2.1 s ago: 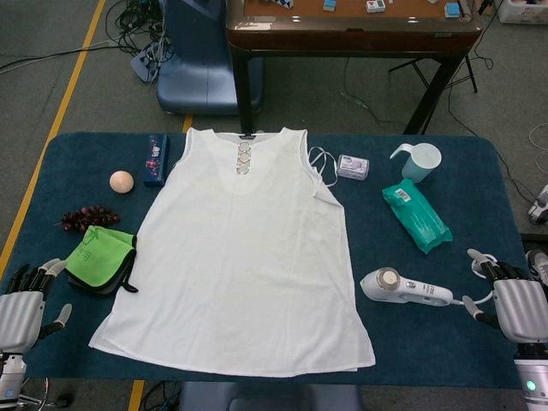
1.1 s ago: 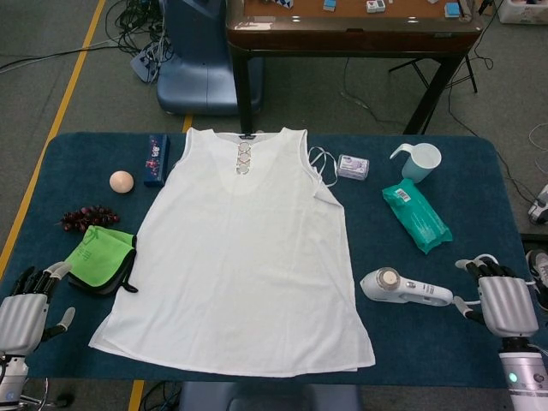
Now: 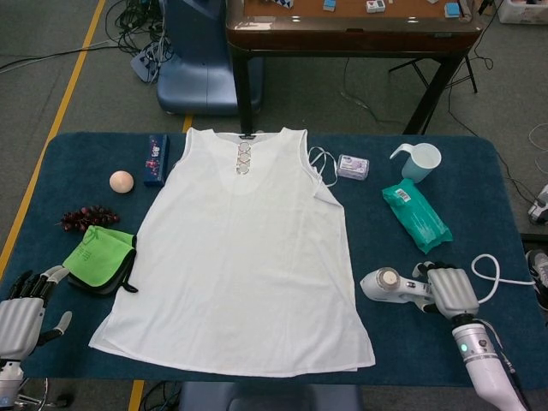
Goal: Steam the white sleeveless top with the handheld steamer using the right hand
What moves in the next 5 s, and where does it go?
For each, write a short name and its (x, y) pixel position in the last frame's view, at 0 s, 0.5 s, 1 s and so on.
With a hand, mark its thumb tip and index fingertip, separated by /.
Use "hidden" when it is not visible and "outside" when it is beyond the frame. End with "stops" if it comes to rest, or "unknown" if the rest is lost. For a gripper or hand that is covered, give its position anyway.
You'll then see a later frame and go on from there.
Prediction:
white handheld steamer: (404, 289) (404, 289) (404, 288) (404, 286) (407, 282) (404, 275) (388, 271) (366, 271) (335, 265) (311, 266) (298, 268)
left robot hand: (69, 313)/(68, 270) (67, 314)/(66, 272) (67, 315)/(66, 272) (68, 316)/(67, 273) (70, 316)/(69, 273) (72, 314)/(71, 271) (92, 312)/(97, 271) (123, 311)/(140, 272) (164, 329)/(188, 290) (196, 350)/(216, 308) (202, 353)/(221, 313)
right robot hand: (414, 299)/(414, 274) (409, 297)/(408, 276) (408, 296)/(408, 276) (409, 294)/(409, 274) (412, 292)/(411, 270) (410, 286)/(409, 263) (395, 282)/(393, 258) (375, 280)/(371, 256) (341, 273)/(335, 251) (315, 272)/(307, 250) (299, 273)/(293, 252)

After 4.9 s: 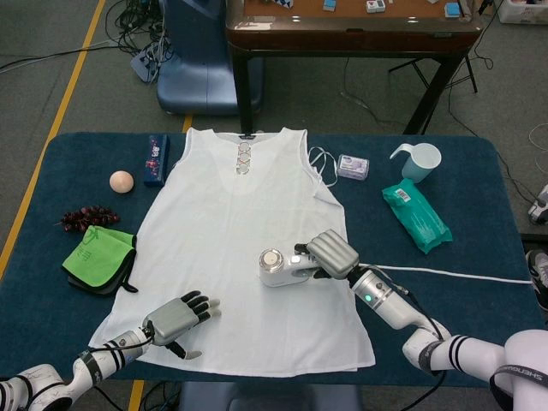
white handheld steamer: (300, 267) (289, 272) (294, 283) (305, 289) (307, 291) (291, 305) (287, 299) (295, 284) (282, 292) (277, 310) (296, 313)
left robot hand: (201, 353)/(220, 313) (203, 355)/(223, 315) (203, 356)/(224, 316) (204, 358)/(225, 317) (203, 361)/(224, 319) (199, 364)/(221, 322) (198, 365)/(219, 323) (198, 366)/(220, 323) (197, 367)/(219, 325) stops
right robot hand: (301, 272)/(295, 251) (291, 275)/(284, 256) (296, 287)/(288, 269) (308, 293)/(300, 275) (312, 294)/(302, 276) (299, 307)/(287, 290) (295, 299)/(281, 282) (301, 286)/(289, 268) (288, 295)/(277, 277) (284, 312)/(271, 295) (305, 314)/(292, 296)

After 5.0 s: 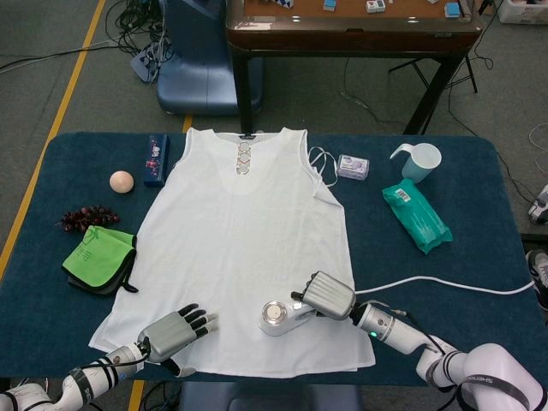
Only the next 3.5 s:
white handheld steamer: (296, 313) (319, 303) (355, 289) (396, 278) (417, 279) stops
left robot hand: (195, 370)/(218, 327) (196, 372)/(219, 328) (194, 364)/(216, 320) (188, 347)/(207, 300) (176, 333)/(191, 284) (168, 326)/(179, 276) (132, 318)/(133, 268) (89, 311)/(79, 259)
right robot hand: (305, 314)/(292, 296) (326, 306)/(315, 286) (362, 295)/(353, 272) (404, 287)/(399, 262) (424, 289)/(421, 263) (428, 292)/(425, 250) (444, 295)/(446, 247) (464, 298)/(473, 247)

